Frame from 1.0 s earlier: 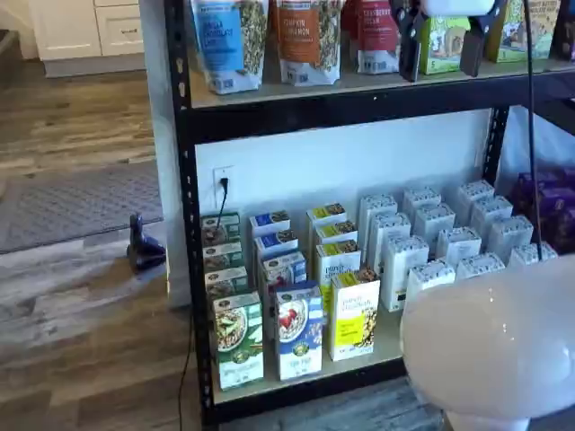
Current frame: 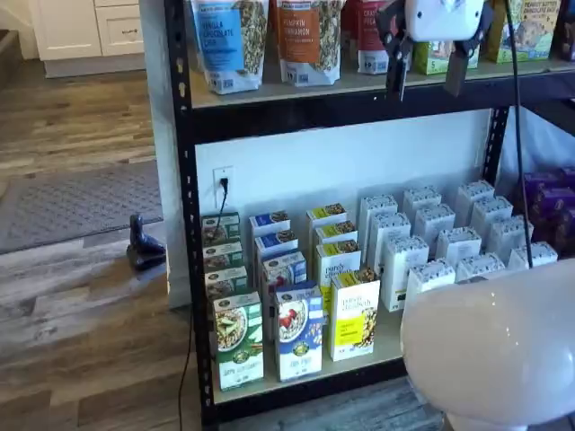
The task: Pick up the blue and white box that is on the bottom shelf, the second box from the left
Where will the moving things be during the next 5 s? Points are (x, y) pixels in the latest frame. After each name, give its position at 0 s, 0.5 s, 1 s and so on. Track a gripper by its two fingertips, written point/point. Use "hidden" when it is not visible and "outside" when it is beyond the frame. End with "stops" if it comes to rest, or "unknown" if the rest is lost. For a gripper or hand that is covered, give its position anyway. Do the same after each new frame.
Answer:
robot gripper: (394, 101)/(452, 95) (385, 123)/(441, 117) (376, 146)/(431, 139) (366, 171)/(420, 163) (355, 203)/(407, 195) (348, 227)/(398, 219) (341, 247)/(389, 239) (333, 262)/(380, 253) (323, 272)/(369, 263) (313, 282)/(358, 272) (309, 292)/(352, 283)

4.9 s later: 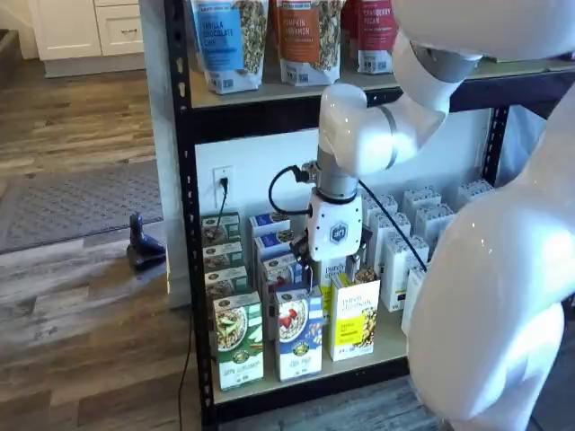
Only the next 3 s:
robot gripper: (308, 292)/(351, 283) (313, 293)/(354, 284) (315, 297)/(355, 288) (311, 307)/(350, 298) (306, 312)/(345, 303) (301, 309)/(339, 300) (296, 304)/(332, 295)

